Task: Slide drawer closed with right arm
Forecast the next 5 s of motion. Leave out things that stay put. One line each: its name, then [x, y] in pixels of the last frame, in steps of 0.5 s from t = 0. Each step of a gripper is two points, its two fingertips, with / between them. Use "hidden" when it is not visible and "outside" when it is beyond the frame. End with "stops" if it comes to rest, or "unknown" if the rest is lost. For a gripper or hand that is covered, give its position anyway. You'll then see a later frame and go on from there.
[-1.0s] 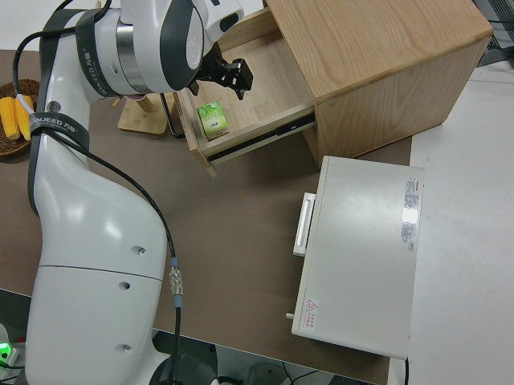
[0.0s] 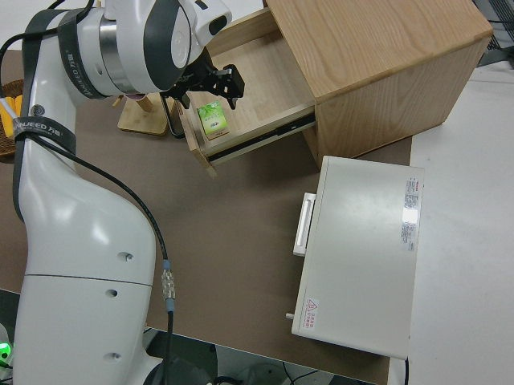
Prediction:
wooden drawer with black handle: [240, 90] [240, 90] [240, 90] [240, 90] [240, 90] [240, 90] [240, 90] [240, 90] [240, 90] [242, 89] [253, 84]
small green carton: [213, 120] [213, 120] [213, 120] [213, 120] [213, 120] [213, 120] [213, 120] [213, 120] [213, 120] [215, 119] [226, 114]
black robot gripper: [186, 108]/[233, 109] [199, 112]/[224, 113] [202, 112]/[214, 112] [191, 104]/[200, 104] [180, 96]/[186, 96] [157, 108]/[162, 106] [134, 119]/[138, 116] [114, 130]/[118, 126] [133, 134]/[137, 131] [152, 136]/[156, 133] [171, 129]/[175, 125]

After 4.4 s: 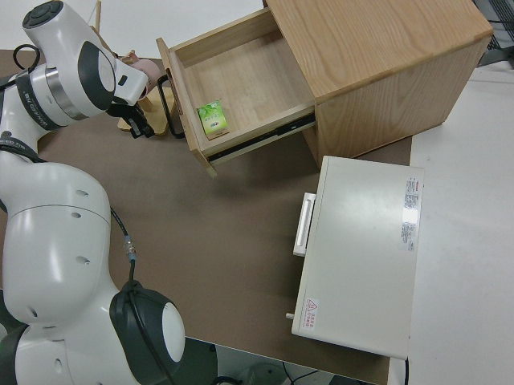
wooden drawer with black handle: [240, 90] [251, 85] [261, 81] [273, 76] [292, 67] [311, 59] [323, 53] [334, 49] [344, 45] stops
small green carton: [213, 120] [224, 115] [235, 110] [247, 105] [267, 96] [287, 88] hidden hidden hidden hidden hidden
black robot gripper: [149, 137]/[153, 134] [167, 130]/[171, 127] [186, 124]/[189, 120] [205, 117]/[208, 113] [224, 107]/[226, 103] [243, 98]/[246, 94] [255, 94]/[258, 90] [265, 91]/[268, 87] [275, 88]/[277, 84] [251, 93]/[255, 88] [222, 99]/[227, 94]

